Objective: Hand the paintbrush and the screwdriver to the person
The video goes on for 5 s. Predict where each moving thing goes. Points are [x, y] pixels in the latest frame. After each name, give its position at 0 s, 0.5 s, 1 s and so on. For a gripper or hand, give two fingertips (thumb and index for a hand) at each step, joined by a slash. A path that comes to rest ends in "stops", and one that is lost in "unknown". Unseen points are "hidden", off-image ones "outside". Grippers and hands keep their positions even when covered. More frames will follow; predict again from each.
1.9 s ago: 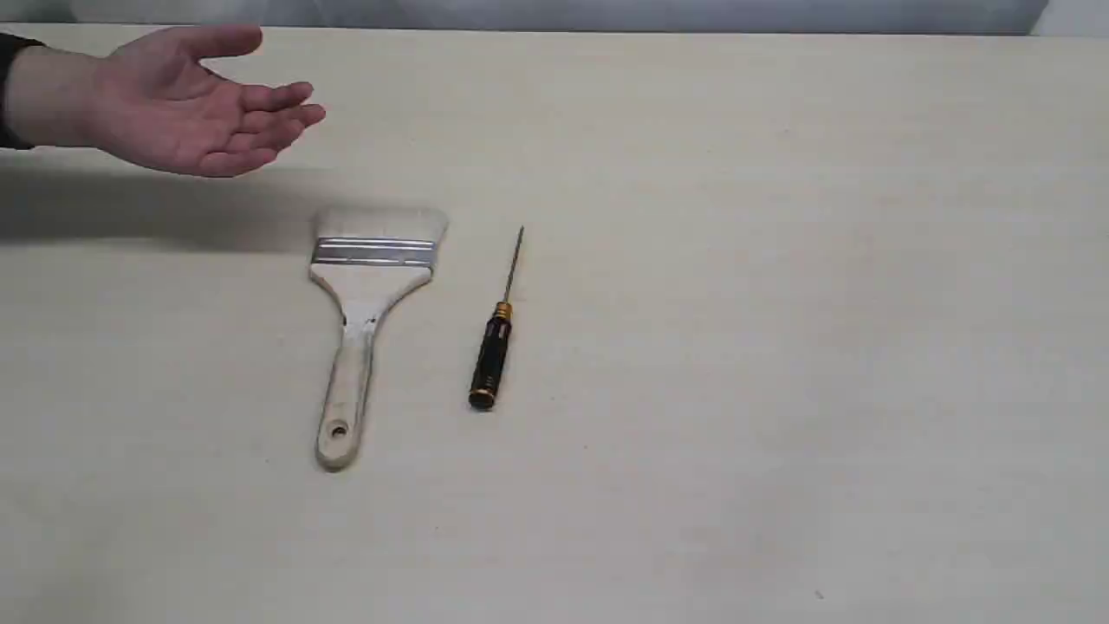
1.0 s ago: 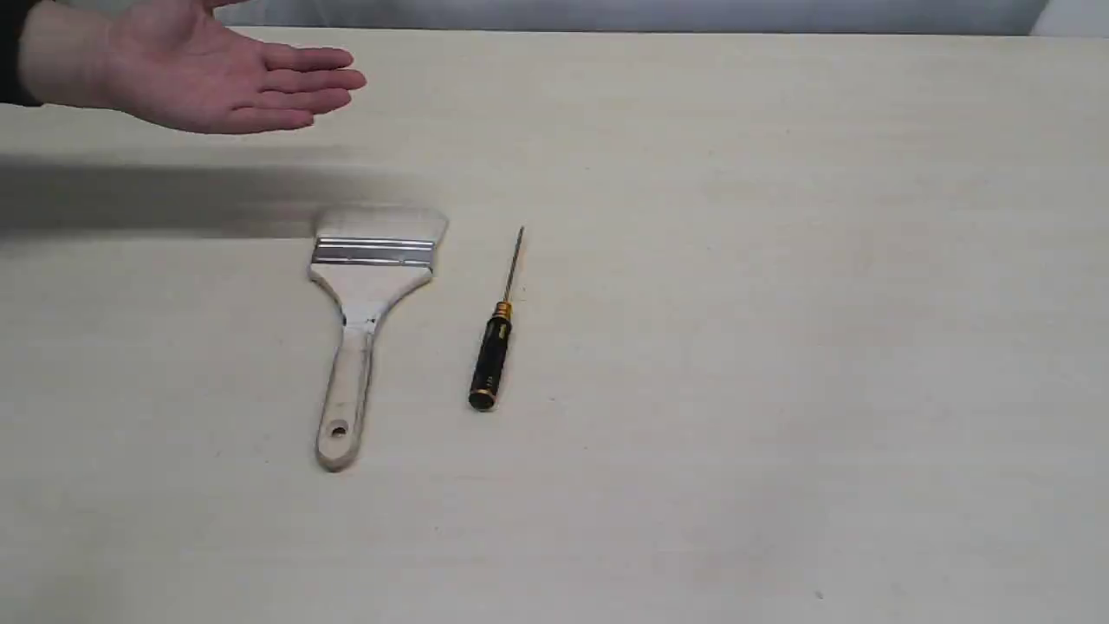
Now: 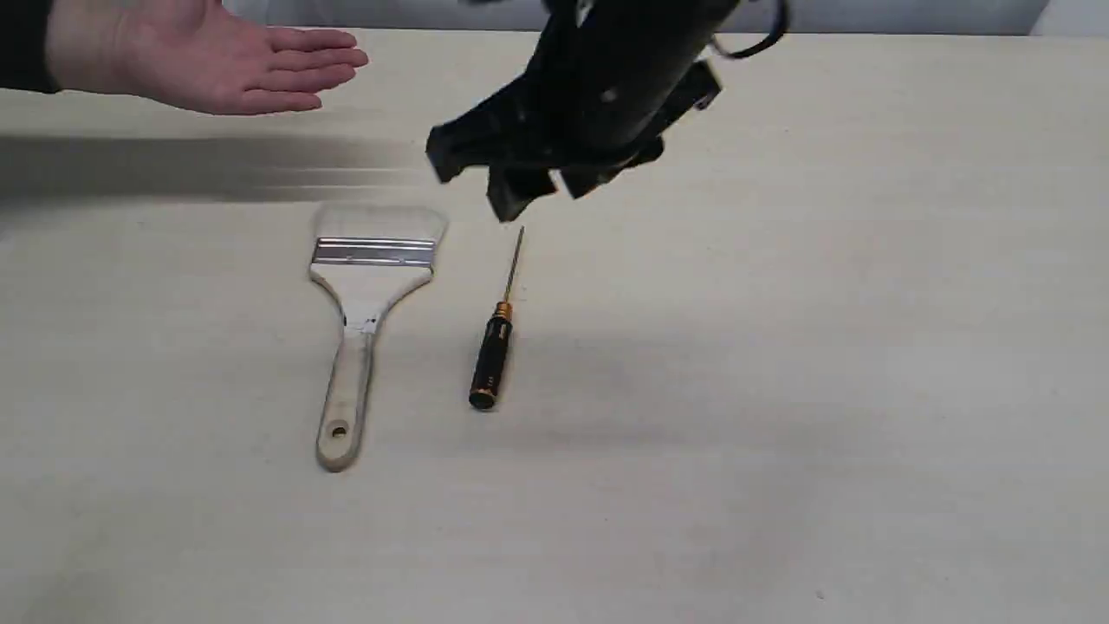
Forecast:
black and gold screwdriver: [499, 324] [499, 324] [501, 322] [450, 218] [293, 61] [214, 101] [103, 155] hidden hidden hidden hidden
person's hand: [243, 0]/[355, 40] [259, 5]/[352, 86] [263, 21]/[350, 120] [268, 26]/[351, 114] [277, 47]/[362, 125] [264, 73]/[362, 164] [96, 127]/[202, 215] outside outside [164, 0]/[239, 9] [204, 0]/[289, 28]
robot's right gripper: [486, 211]/[560, 189] [445, 334]/[515, 314] [470, 364]/[537, 346] [493, 338]/[520, 329] [234, 45]/[274, 35] [216, 165]/[249, 152] [197, 130]/[274, 102] [281, 102]/[369, 83] [323, 282]/[393, 262] [322, 348]/[388, 331] [324, 334]/[398, 321]

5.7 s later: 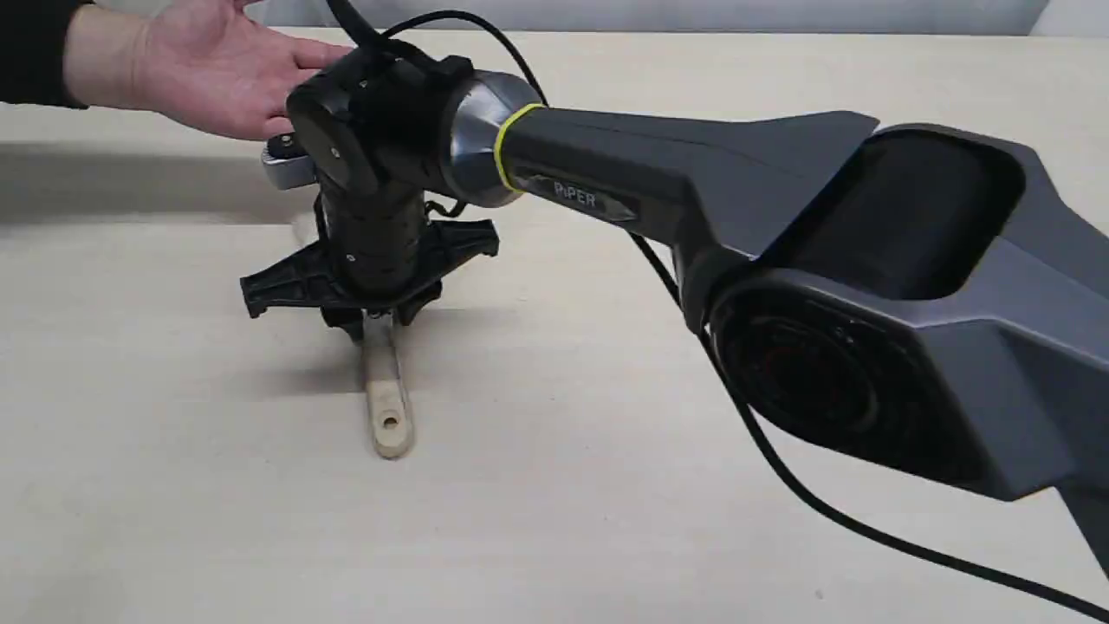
wide paintbrush with wooden handle: [371, 309] [274, 191] [194, 42] [156, 146] [2, 329] hidden hidden hidden hidden hidden hidden
person's hand: [260, 0]/[360, 55] [281, 15]/[369, 81] [289, 55]/[374, 122] [209, 88]/[303, 201] [3, 165]/[75, 376] outside outside outside outside outside outside
robot's right gripper: [357, 334]/[403, 322] [269, 229]/[323, 215] [157, 65]/[219, 51] [200, 123]/[271, 92] outside [662, 1]/outside outside outside outside outside outside

